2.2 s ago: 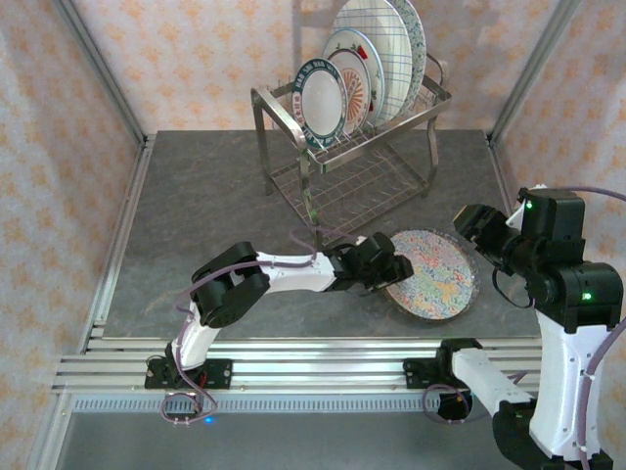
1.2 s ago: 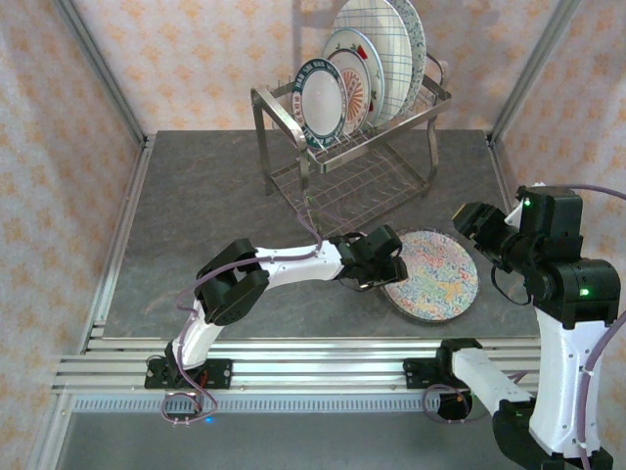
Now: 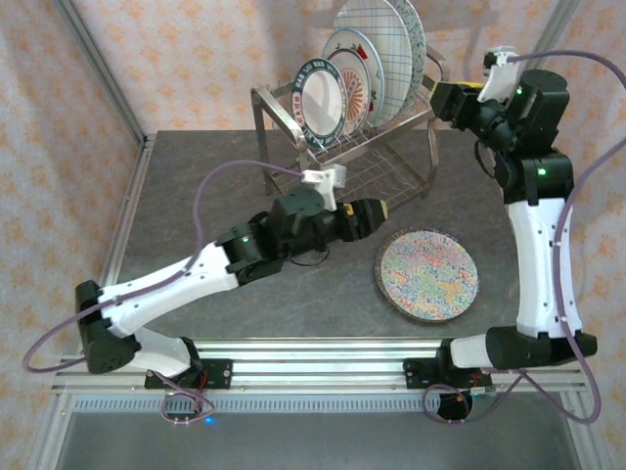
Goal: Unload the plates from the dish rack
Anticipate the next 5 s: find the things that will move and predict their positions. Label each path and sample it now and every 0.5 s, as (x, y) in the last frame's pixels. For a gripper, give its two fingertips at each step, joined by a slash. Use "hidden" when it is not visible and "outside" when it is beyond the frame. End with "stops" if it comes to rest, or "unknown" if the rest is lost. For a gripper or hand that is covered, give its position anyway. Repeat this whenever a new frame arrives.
robot's left gripper: (364, 208)/(384, 206) (290, 155)/(310, 153) (288, 153)/(309, 153) (290, 150)/(311, 150) (294, 150)/(315, 150) (295, 150)/(316, 151) (297, 151)/(317, 151) (298, 151)/(317, 150) (300, 152)/(320, 151) stops
robot's right gripper: (436, 86)/(456, 87) (417, 66)/(430, 62) (413, 59)/(422, 56) (415, 56)/(420, 54) (413, 53)/(420, 51) (415, 54)/(424, 52) (416, 59)/(424, 58) (412, 59)/(419, 59) (409, 58)/(413, 58) stops

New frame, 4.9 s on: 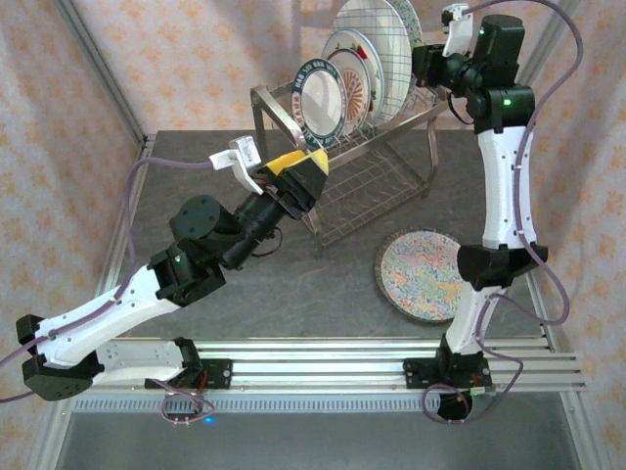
blue speckled white plate: (387, 51) (393, 46) (406, 41) (430, 38) (465, 42) (501, 83) (498, 132) (488, 152) (481, 165) (475, 174) (461, 183)
robot's left gripper: (302, 152)/(322, 152) (305, 151)/(324, 151) (308, 147)/(328, 147) (322, 144)/(341, 145) (355, 146)/(374, 147) (397, 167)/(414, 161) (422, 194)/(433, 181) (428, 200)/(435, 185) (431, 195)/(433, 191) (425, 196)/(425, 195) (409, 203)/(409, 202)
robot's right gripper: (410, 53)/(411, 53) (419, 47)/(420, 47) (435, 40)/(435, 40) (463, 36)/(464, 36) (504, 51)/(505, 51) (538, 107)/(539, 108) (535, 153)/(536, 154) (524, 174)/(524, 175) (517, 185)/(517, 185) (504, 192)/(518, 209) (523, 185)/(549, 208)

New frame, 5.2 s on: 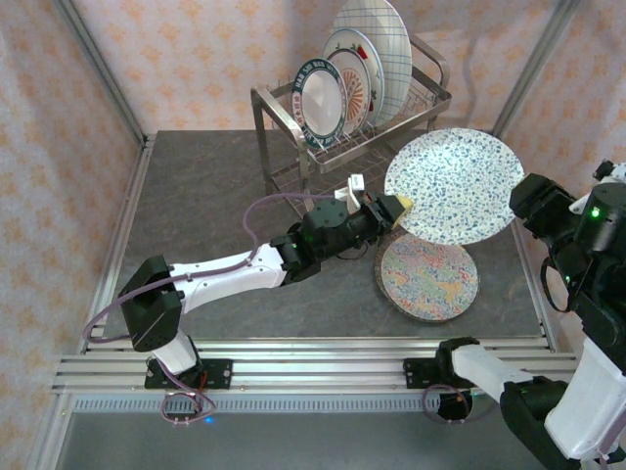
blue speckled white plate: (455, 186) (454, 210) (447, 232) (439, 254) (435, 265) (432, 268) (429, 272) stops
robot's left gripper: (408, 203)/(408, 202) (410, 217)/(410, 216) (404, 245)/(404, 244) (400, 262)/(401, 262) (399, 266)/(399, 266) (398, 265)/(398, 265) (395, 269)/(396, 268) (394, 272)/(394, 271) (390, 275)/(398, 270) stops
robot's right gripper: (527, 180)/(557, 200) (488, 177)/(519, 187) (478, 194)/(507, 204) (475, 202)/(504, 211) (471, 205)/(500, 215) (467, 205)/(495, 215) (466, 204)/(494, 214) (465, 203)/(492, 213) (464, 202)/(491, 212) stops

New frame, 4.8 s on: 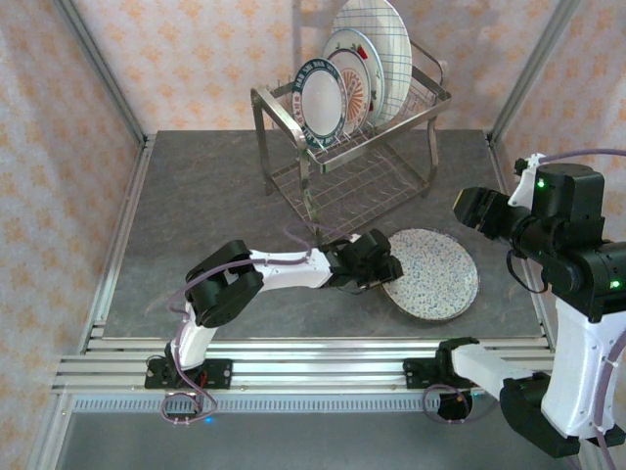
white plate with blue grid: (373, 60) (373, 60) (373, 60) (373, 60) (373, 60) (373, 60) (373, 59) (374, 59) (375, 57) (379, 52) (397, 39)
robot's left gripper: (385, 277)/(398, 272) (381, 275)/(396, 270) (378, 273)/(395, 269) (379, 223)/(398, 221) (317, 167)/(337, 167) (244, 138)/(271, 139) (246, 142)/(274, 143) (247, 143)/(275, 143) (248, 143)/(276, 144) (254, 144)/(281, 145) (262, 144)/(290, 145)
robot's right gripper: (461, 198)/(488, 208) (460, 197)/(487, 207) (457, 190)/(484, 200) (432, 109)/(460, 114) (402, 61)/(432, 57) (393, 62)/(411, 60) (385, 62)/(396, 62) (390, 62)/(394, 62) (393, 60)/(396, 60) (397, 57)/(400, 57) (421, 42)/(423, 42)

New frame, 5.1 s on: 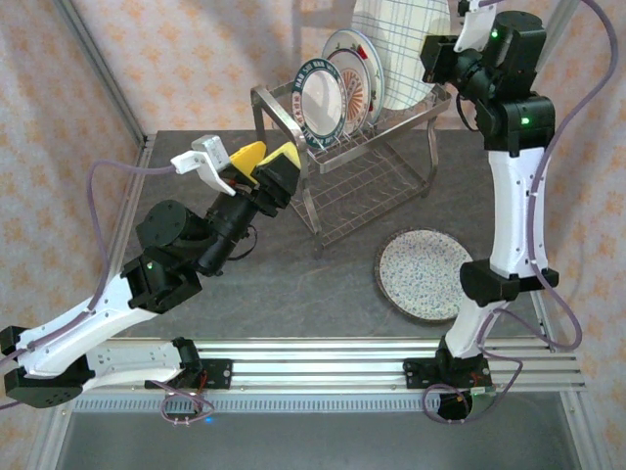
white plate with blue grid: (401, 36) (436, 33) (466, 45) (485, 73) (487, 91) (481, 99) (476, 108) (473, 114) (470, 123) (459, 165) (449, 211)
robot's left gripper: (263, 143)/(291, 145) (279, 141)/(306, 143) (330, 143)/(354, 146) (384, 150)/(401, 144) (417, 165)/(429, 152) (426, 160)/(432, 149) (427, 151)/(429, 145) (426, 144)/(426, 142) (420, 152)/(420, 151) (416, 175)/(417, 174) (407, 224)/(408, 224)
robot's right gripper: (426, 40)/(428, 40) (462, 30)/(465, 30) (492, 50)/(494, 50) (512, 91)/(514, 92) (522, 113)/(524, 115) (509, 127)/(510, 129) (503, 126)/(504, 128) (499, 132)/(504, 140) (530, 140)/(550, 162) (535, 133)/(564, 148) (492, 153)/(519, 162)

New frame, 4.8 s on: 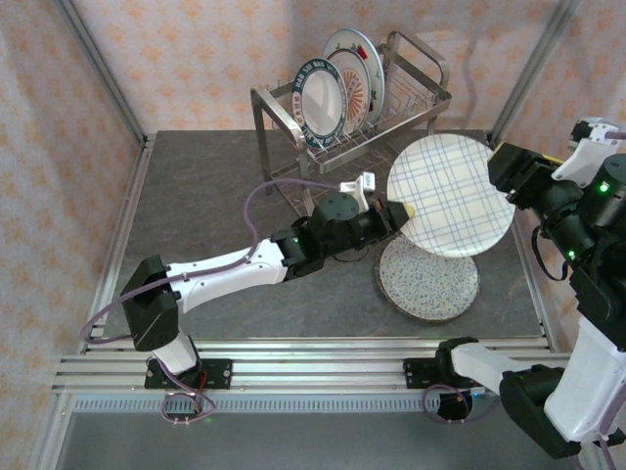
white plate with blue grid: (451, 195) (446, 235) (441, 251) (435, 267) (431, 270) (429, 268) (429, 270) stops
robot's left gripper: (410, 209)/(411, 209) (407, 243)/(408, 242) (405, 262)/(406, 262) (403, 270)/(404, 270) (401, 273)/(401, 273) (398, 271)/(399, 271) (396, 272)/(399, 271) (390, 277)/(399, 272) (387, 277)/(400, 272) (385, 278)/(400, 273) (382, 276)/(398, 272)
robot's right gripper: (499, 144)/(528, 154) (484, 164)/(510, 173) (479, 169)/(504, 178) (476, 180)/(500, 190) (473, 182)/(496, 193) (468, 184)/(491, 194) (467, 180)/(490, 191) stops

